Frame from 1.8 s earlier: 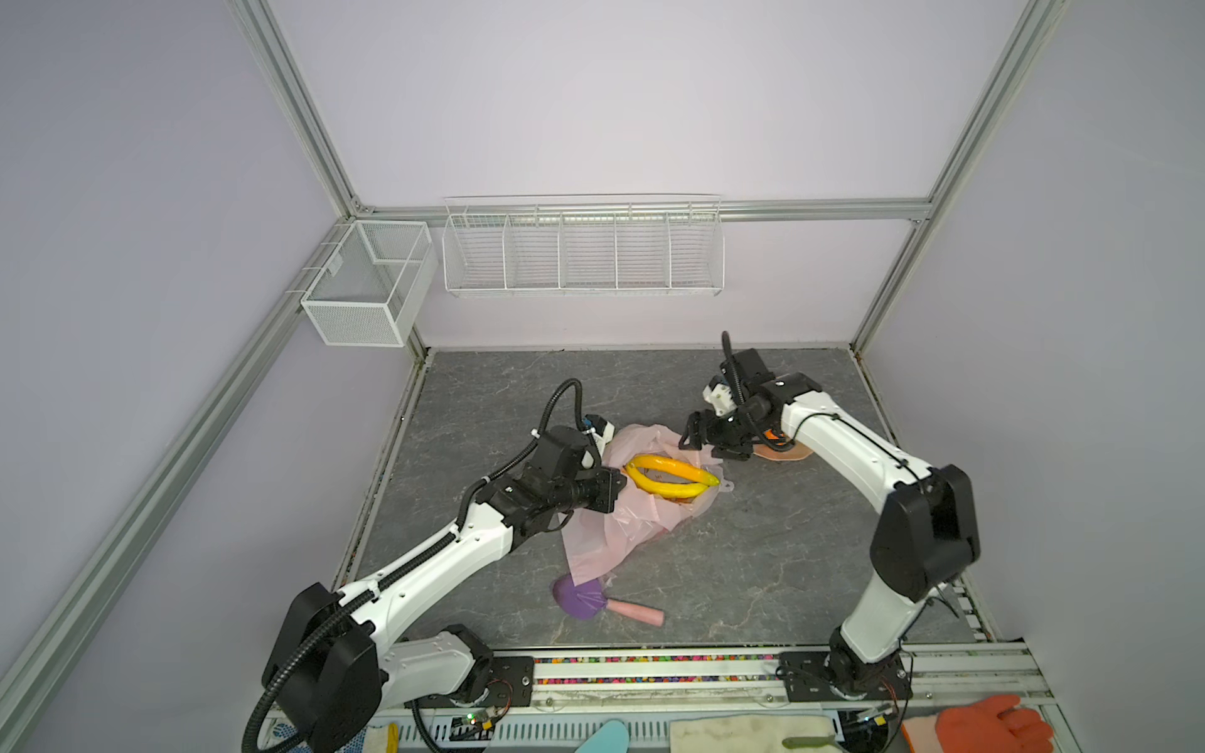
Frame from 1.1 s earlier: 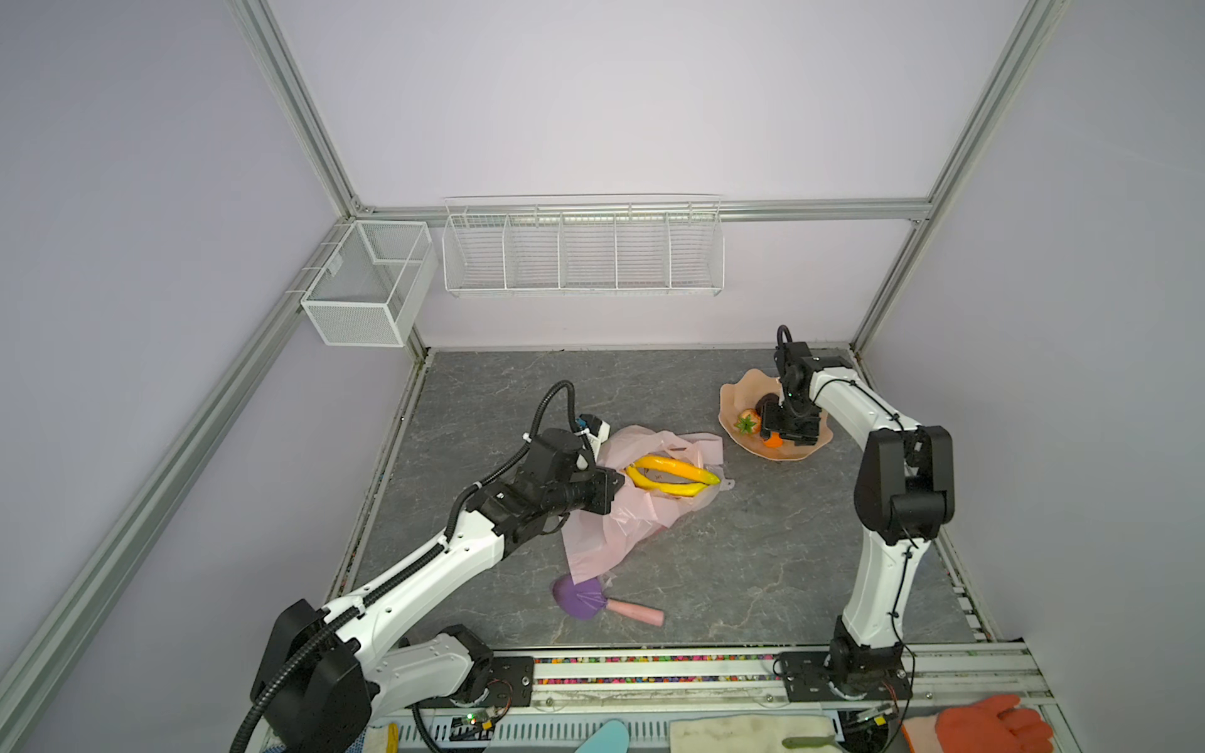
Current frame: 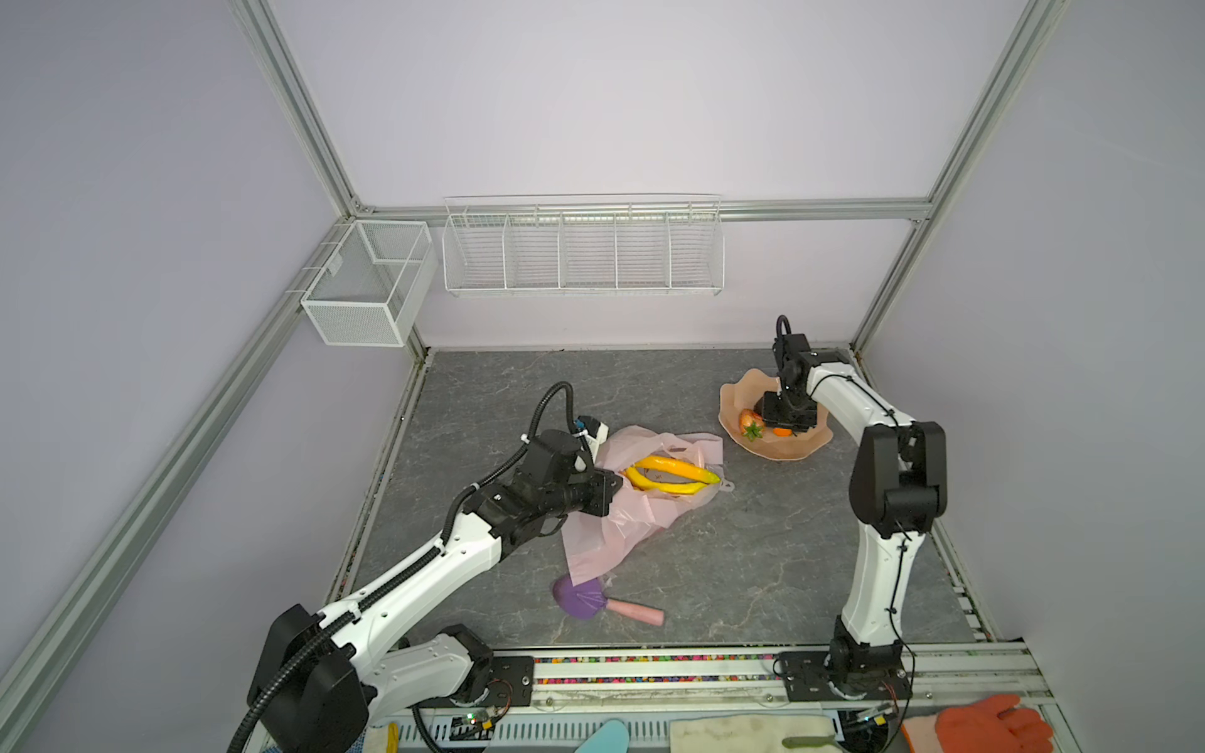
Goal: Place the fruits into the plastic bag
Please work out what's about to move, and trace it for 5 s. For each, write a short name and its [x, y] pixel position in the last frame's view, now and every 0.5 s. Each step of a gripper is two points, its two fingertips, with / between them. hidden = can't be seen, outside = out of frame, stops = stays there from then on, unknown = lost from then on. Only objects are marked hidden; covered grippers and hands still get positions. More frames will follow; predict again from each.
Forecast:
orange: [781, 427] [747, 456] [668, 466] [642, 472] [665, 469] stops
red-yellow strawberry: hidden hidden hidden hidden [781, 427] [778, 427] [781, 426] [779, 431] [749, 450] [718, 466] [686, 471]
right gripper: [766, 422]/[793, 429] [740, 446]/[761, 463] [660, 456]/[681, 471] [671, 435]/[700, 459] [759, 410]/[789, 420] [770, 418]/[798, 431] [772, 414]/[796, 424] [770, 417]/[791, 425] [743, 438]/[761, 451] [723, 449]/[742, 467] [725, 432]/[749, 454]

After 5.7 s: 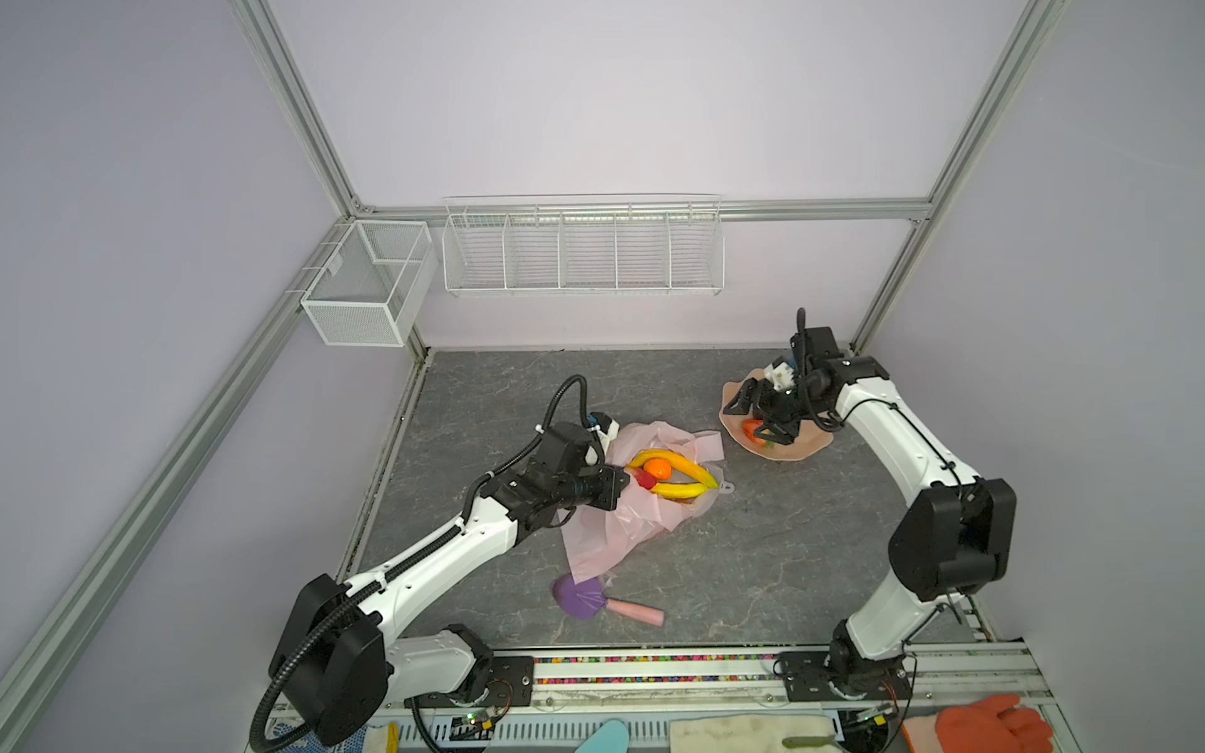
dark round fruit: [761, 405] [763, 406] [766, 408] [770, 415] [762, 437] [708, 452] hidden hidden hidden hidden hidden
right gripper: [727, 409]/[759, 437] [743, 410]/[772, 424] [755, 410]/[780, 416] [759, 412]/[781, 420] [754, 428]/[773, 445] [695, 442]/[714, 464] [642, 442]/[671, 472] [740, 401]/[776, 425] [753, 402]/[784, 428] [764, 403]/[790, 428] [770, 407]/[789, 422]

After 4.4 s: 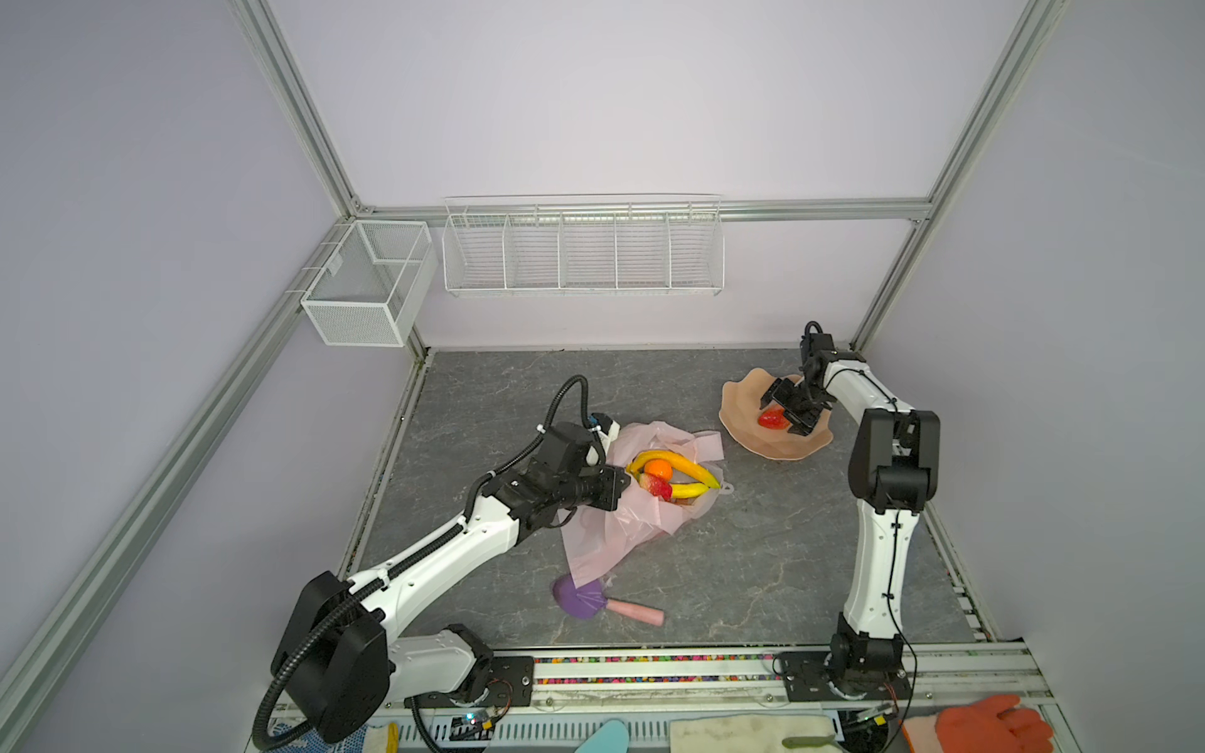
red strawberry: [774, 418] [774, 419] [770, 429] [750, 437] [683, 456] [641, 473] [638, 476] [637, 476] [636, 477] [636, 491] [630, 524]
right gripper: [763, 403]/[791, 429] [769, 406]/[789, 423] [767, 416]/[785, 432] [749, 424]/[765, 442] [681, 443]/[699, 459] [641, 457]/[662, 474] [647, 450]/[682, 469] [661, 448]/[682, 458] [665, 450]/[679, 459] [677, 438]/[684, 443] [680, 434]/[686, 438]

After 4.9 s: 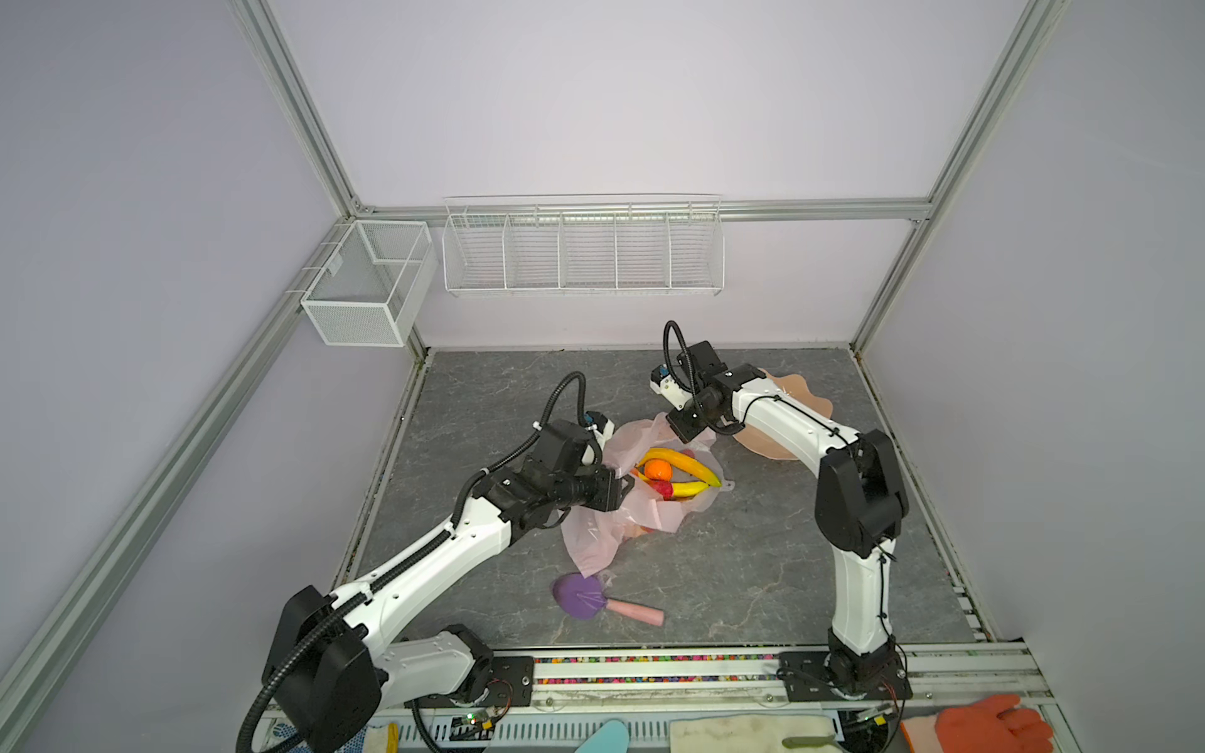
red-yellow strawberry: [661, 488] hidden [646, 505] [648, 500] [646, 505] [646, 505] [646, 505] hidden [612, 461] stops
red strawberry: [635, 527] [614, 510] [619, 514] [620, 511] [621, 515] [620, 514] [618, 515] [608, 520] hidden [614, 535] hidden
left gripper: [635, 478]/[635, 484] [636, 454]/[636, 459] [580, 484]/[580, 489] [589, 476]/[589, 481] [592, 483]/[592, 489] [580, 487]/[580, 493] [580, 484]/[580, 492] [597, 459]/[593, 480] [605, 450]/[600, 471] [597, 465]/[593, 486] [636, 520]/[618, 542]
right gripper: [680, 435]/[685, 439] [682, 433]/[687, 437] [680, 456]/[693, 461] [673, 463]/[693, 470] [686, 471]/[705, 480] [694, 486]/[713, 495] [682, 473]/[701, 484] stops

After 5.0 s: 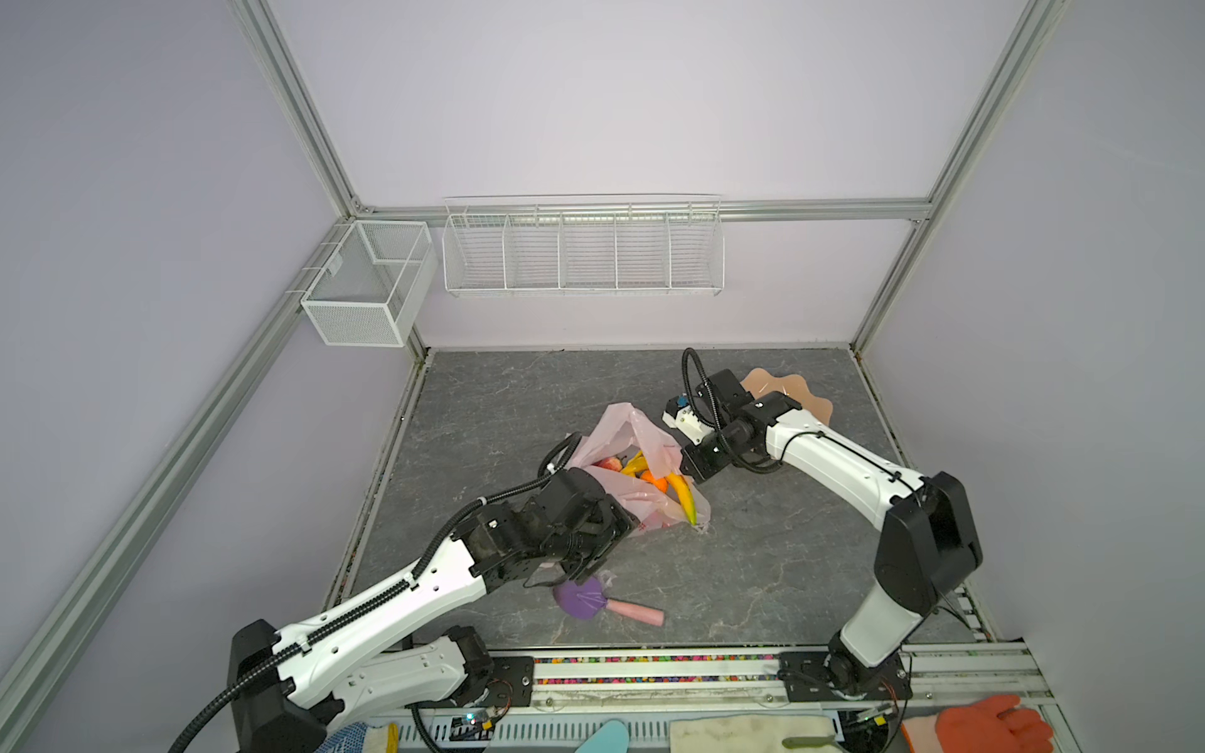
pink plastic bag: [627, 480] [627, 474] [624, 417] [626, 370] [622, 368] [653, 412] [646, 409] [650, 431] [651, 456] [663, 487] [666, 493]
yellow banana bunch: [665, 486] [661, 495] [643, 443] [654, 405] [652, 393] [693, 448] [676, 420] [680, 459] [672, 483] [670, 494] [670, 495]
orange: [655, 482] [651, 488] [604, 489] [601, 448] [575, 426] [601, 469] [643, 426] [663, 446] hidden hidden hidden
red-yellow strawberry: [610, 465] [613, 467] [614, 479] [627, 430] [609, 406] [640, 457] [601, 451] [601, 454] [646, 468] stops
red strawberry: hidden [614, 527] [606, 503] [615, 453] [596, 430] [619, 478] [612, 464] [618, 471] hidden hidden hidden
left gripper: [636, 520]/[618, 542] [618, 507]/[611, 517] [576, 396]/[575, 404] [534, 318]/[532, 326] [526, 305]/[524, 312] [614, 316]/[614, 322] [604, 337]/[604, 342] [604, 352]/[601, 361] [548, 335]/[544, 358] [522, 373]/[525, 398] [514, 399]/[521, 424]
right gripper: [687, 471]/[699, 480] [682, 474]/[694, 483] [700, 386]/[703, 392] [738, 326]/[740, 332] [746, 339]/[747, 344] [717, 358]/[719, 363] [711, 380]/[715, 385] [702, 403]/[706, 410] [712, 393]/[723, 415] [763, 392]/[770, 418] [779, 407]/[783, 433]

